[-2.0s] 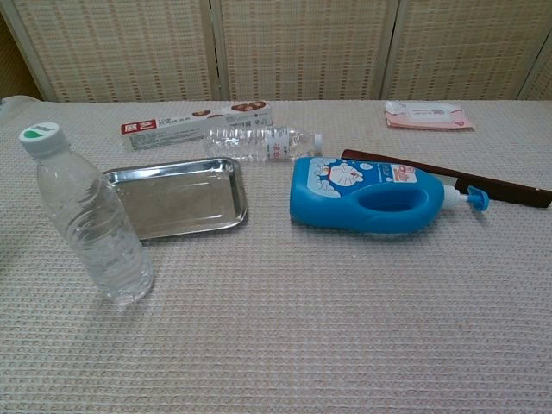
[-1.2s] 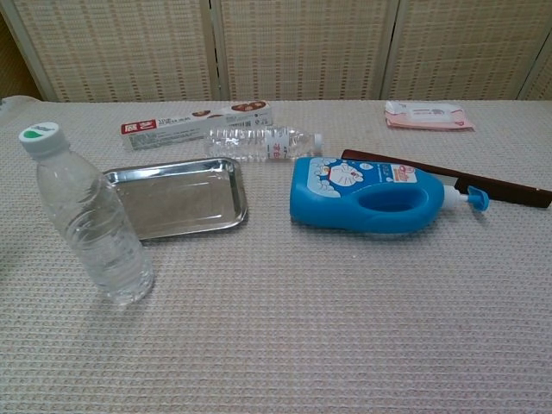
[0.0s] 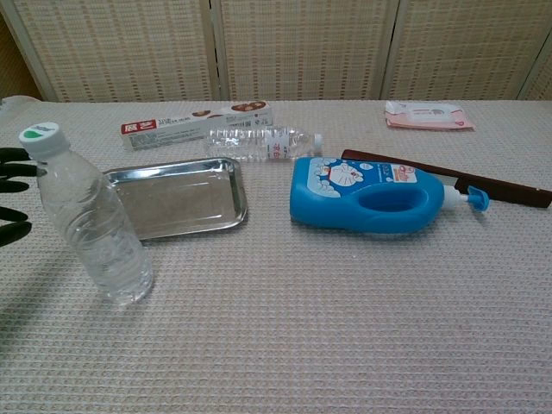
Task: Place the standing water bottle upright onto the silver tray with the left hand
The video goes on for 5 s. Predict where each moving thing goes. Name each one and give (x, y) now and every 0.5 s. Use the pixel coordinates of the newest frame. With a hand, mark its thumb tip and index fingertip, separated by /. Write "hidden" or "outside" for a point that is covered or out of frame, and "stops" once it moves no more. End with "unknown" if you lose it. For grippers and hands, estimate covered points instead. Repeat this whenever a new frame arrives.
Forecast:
clear water bottle with white and green cap: (91, 219) (91, 219) (91, 219) (101, 216) (85, 216) (34, 181) (0, 129) (41, 105) hidden (33, 112) (34, 114)
left robot hand: (30, 227)/(36, 155) (67, 232)/(68, 164) (85, 241)/(91, 172) (114, 229)/(108, 163) (102, 202)/(105, 171) (59, 172)/(66, 148) (12, 130)/(16, 106) (18, 63)/(13, 26) outside (9, 58)/(21, 62) (8, 59)/(10, 53)

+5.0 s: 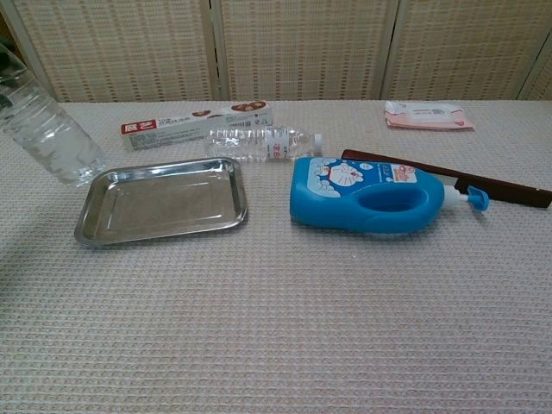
clear water bottle with white and green cap: (34, 114) (19, 67) (22, 110) (9, 105) (66, 109) (114, 125) (122, 143) stops
left robot hand: (8, 59)/(10, 53) (15, 22)/(20, 3) (37, 85)/(41, 70) (18, 77)/(23, 60) (83, 91)/(84, 76) (133, 106)/(131, 92) (140, 125)/(135, 104) (139, 128)/(125, 78) (137, 128)/(128, 77) (136, 121)/(131, 70) (125, 96)/(122, 42)

